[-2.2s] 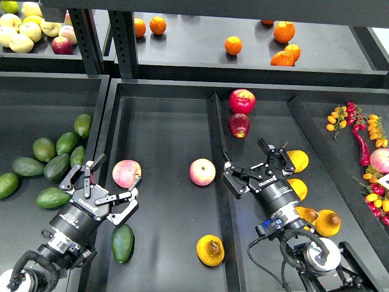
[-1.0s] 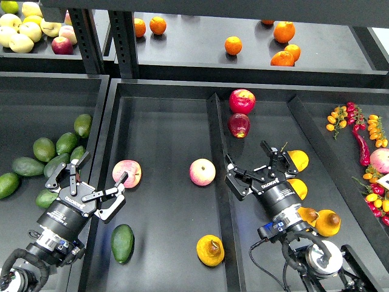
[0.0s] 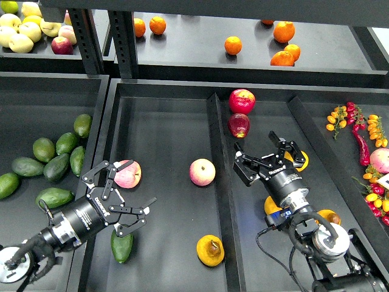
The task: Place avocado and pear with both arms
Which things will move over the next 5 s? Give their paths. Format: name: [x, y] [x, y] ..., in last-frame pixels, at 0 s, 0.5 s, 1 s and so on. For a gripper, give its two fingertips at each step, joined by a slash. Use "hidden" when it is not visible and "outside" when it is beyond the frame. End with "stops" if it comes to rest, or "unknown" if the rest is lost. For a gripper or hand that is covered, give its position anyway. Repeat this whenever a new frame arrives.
green avocado: [122, 243] [122, 243] [122, 243] [122, 243] [122, 243] [122, 243] [122, 243] [122, 243] [123, 243] [125, 244] [133, 239]
robot's left gripper: [135, 165]/[155, 199] [115, 153]/[109, 189] [138, 176]/[109, 194] [133, 222]/[99, 225] [139, 224]/[107, 222] [135, 226]/[103, 225] [138, 237]/[106, 235] [133, 238]/[102, 238] [136, 243]/[107, 243] [135, 245]/[116, 246] [136, 244]/[128, 245]
robot's right gripper: [268, 141]/[237, 150] [283, 118]/[251, 125] [291, 107]/[259, 113] [292, 102]/[260, 107] stops

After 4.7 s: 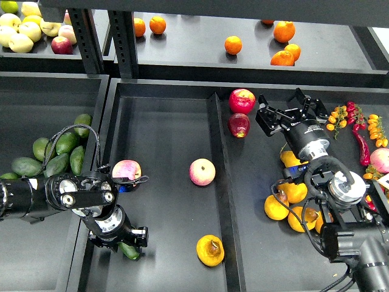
green avocado: [126, 244] [138, 235] [85, 187] [52, 174] [48, 190] [58, 185] [66, 181] stops
robot's left gripper: [133, 246]/[121, 246] [144, 232]/[136, 233] [114, 169]/[106, 171] [55, 172]/[45, 177] [53, 188]/[38, 196] [61, 182]/[32, 197] [65, 171]/[35, 188] [89, 99]/[84, 132] [115, 111]/[133, 143] [108, 143]/[136, 168] [98, 148]/[128, 172]
robot's right gripper: [293, 100]/[260, 105] [292, 99]/[260, 105] [292, 97]/[259, 103] [292, 97]/[259, 103] [292, 99]/[259, 105] [292, 101]/[259, 107] [291, 103]/[258, 108] [284, 114]/[252, 121] [262, 120]/[232, 135] [275, 134]/[252, 164] [259, 171]/[258, 206]

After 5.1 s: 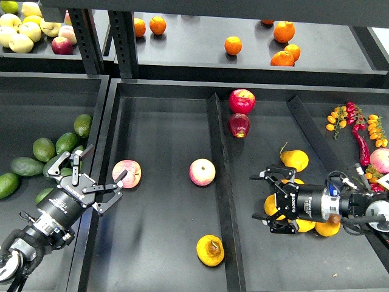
yellow pear: [210, 251] [210, 251] [210, 250] [207, 249] [207, 249] [207, 249] [206, 252] [217, 231] [257, 214] [275, 231] [280, 236]
robot's left gripper: [97, 151]/[127, 174] [97, 154]/[126, 178] [96, 156]/[126, 180] [96, 158]/[125, 181] [95, 160]/[125, 184] [94, 162]/[124, 186] stops
robot's right gripper: [254, 179]/[256, 213] [233, 211]/[241, 243] [215, 222]/[223, 251] [211, 228]/[217, 256] [211, 230]/[217, 258] [209, 238]/[214, 258] [209, 245]/[211, 257] [209, 219]/[209, 231] [263, 206]/[262, 218] [285, 232]/[284, 244] [286, 232]/[284, 247]

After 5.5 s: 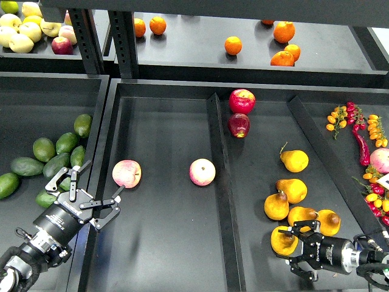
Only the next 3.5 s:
robot's left gripper: [95, 165]/[125, 188] [95, 165]/[125, 189] [95, 165]/[124, 189] [94, 167]/[124, 190] [99, 152]/[129, 171] [109, 109]/[141, 132] [112, 89]/[145, 114] unknown
robot's right gripper: [288, 231]/[286, 254] [288, 190]/[281, 218] [264, 131]/[240, 156] [251, 135]/[225, 154] [236, 155]/[211, 177] [233, 137]/[205, 161] [244, 125]/[213, 145] unknown

